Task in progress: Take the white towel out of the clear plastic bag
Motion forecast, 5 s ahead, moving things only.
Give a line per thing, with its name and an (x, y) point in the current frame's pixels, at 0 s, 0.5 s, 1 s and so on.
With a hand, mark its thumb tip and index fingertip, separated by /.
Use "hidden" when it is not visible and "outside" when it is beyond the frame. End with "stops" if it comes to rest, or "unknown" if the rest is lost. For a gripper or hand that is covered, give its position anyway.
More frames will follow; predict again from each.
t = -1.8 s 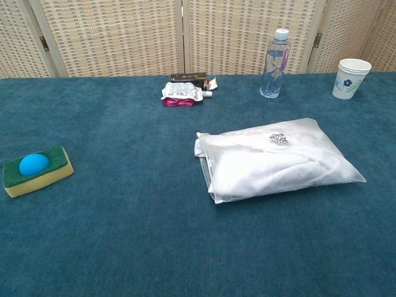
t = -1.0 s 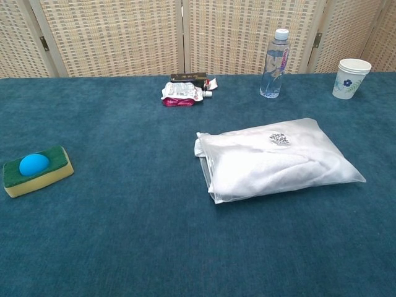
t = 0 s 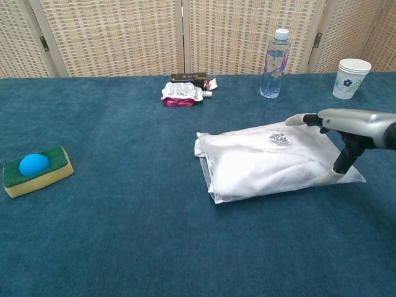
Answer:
white towel: (271, 160) (260, 160) (255, 152) (254, 136) (262, 88) (240, 49) (217, 35) (202, 30) (192, 26) (185, 22) (178, 19)
clear plastic bag: (274, 160) (265, 160) (263, 154) (265, 140) (273, 94) (253, 58) (230, 43) (215, 38) (204, 34) (195, 31) (188, 30)
left robot hand: outside outside outside outside outside (44, 77)/(52, 34) (77, 52)/(86, 8) (99, 45)/(108, 3) (116, 41)/(123, 0) (123, 34)/(129, 0) (126, 12)/(131, 0)
right robot hand: (314, 181)/(285, 123) (292, 194)/(265, 132) (286, 172)/(269, 128) (284, 147)/(276, 116) (296, 108)/(292, 69) (284, 78)/(280, 30) (264, 65)/(261, 14) (250, 60)/(247, 9) (240, 56)/(238, 6) (233, 53)/(230, 4) (223, 55)/(222, 6)

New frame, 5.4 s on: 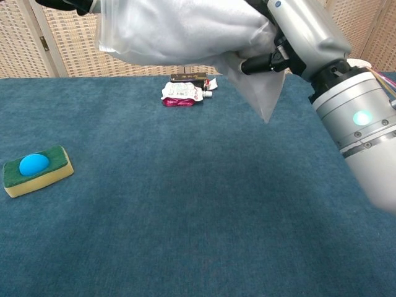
white towel: (180, 23) (191, 44) (195, 64) (179, 98) (165, 125) (165, 129) (167, 131) (168, 133) (169, 135) (166, 139) (157, 147)
clear plastic bag: (192, 33) (223, 58) (247, 82) (231, 123) (213, 152) (215, 154) (217, 155) (219, 155) (220, 152) (255, 154) (303, 149)
left robot hand: (128, 7)/(130, 0) (110, 23)/(114, 8) (106, 40)/(110, 24) (114, 62)/(120, 46) (114, 87)/(121, 71) (112, 97)/(119, 80) (113, 100)/(121, 82) (114, 102)/(122, 85) (116, 106)/(123, 88) (101, 109)/(107, 92) (92, 105)/(97, 90)
right robot hand: (226, 61)/(225, 11) (249, 77)/(254, 35) (271, 100)/(273, 60) (273, 125)/(268, 62) (280, 151)/(267, 97) (288, 180)/(274, 144) (284, 193)/(278, 162) (274, 193)/(278, 170) (273, 176)/(277, 167) (316, 171)/(319, 163) outside

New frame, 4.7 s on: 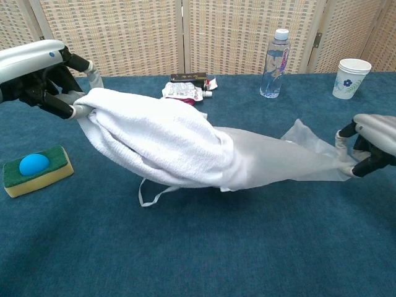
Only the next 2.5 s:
white towel: (163, 141) (152, 151) (151, 160) (139, 171) (137, 174) (137, 174)
clear plastic bag: (275, 155) (322, 146) (315, 147) (310, 150) stops
left robot hand: (93, 109)/(99, 93) (90, 103)/(96, 88) (90, 102)/(103, 66) (63, 106)/(80, 34) outside outside
right robot hand: (339, 168)/(342, 161) outside (379, 158)/(371, 101) (392, 144)/(381, 86) outside outside

